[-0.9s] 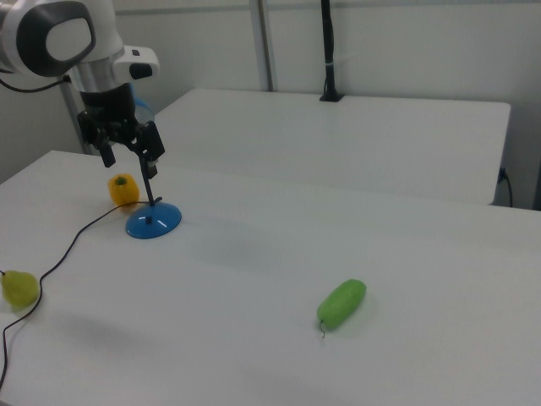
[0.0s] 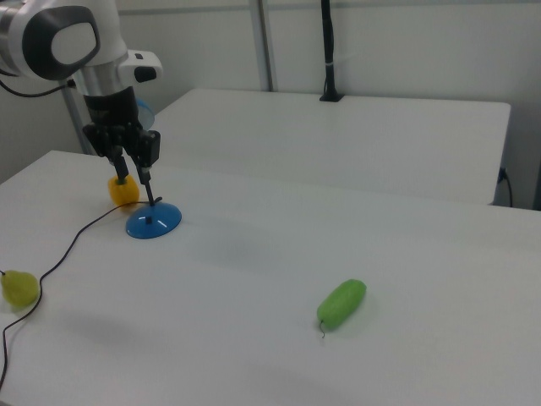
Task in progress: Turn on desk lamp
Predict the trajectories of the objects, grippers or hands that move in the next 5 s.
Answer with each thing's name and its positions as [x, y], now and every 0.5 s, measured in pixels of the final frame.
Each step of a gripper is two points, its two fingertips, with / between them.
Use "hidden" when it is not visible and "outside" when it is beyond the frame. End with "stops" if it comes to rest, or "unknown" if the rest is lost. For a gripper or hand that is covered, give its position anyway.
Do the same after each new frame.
gripper: [147, 181]/[125, 176] [145, 182]/[135, 180] [140, 185]/[140, 185] [139, 198]/[139, 198] [144, 214]/[144, 214] [137, 232]/[136, 232] [146, 234]/[146, 235] [146, 225]/[146, 225] [146, 216]/[146, 216] stops

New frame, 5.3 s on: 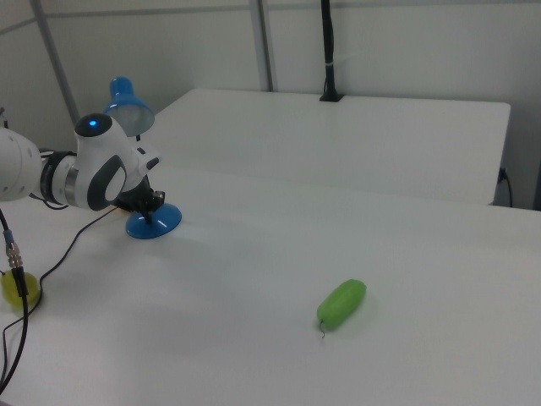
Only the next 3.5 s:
gripper: [149, 217]/[149, 217] [149, 217]/[149, 217] [149, 214]/[149, 214] [142, 223]/[141, 223] [123, 231]/[113, 230] [129, 197]/[91, 189] [144, 184]/[110, 169] [158, 177]/[122, 164]

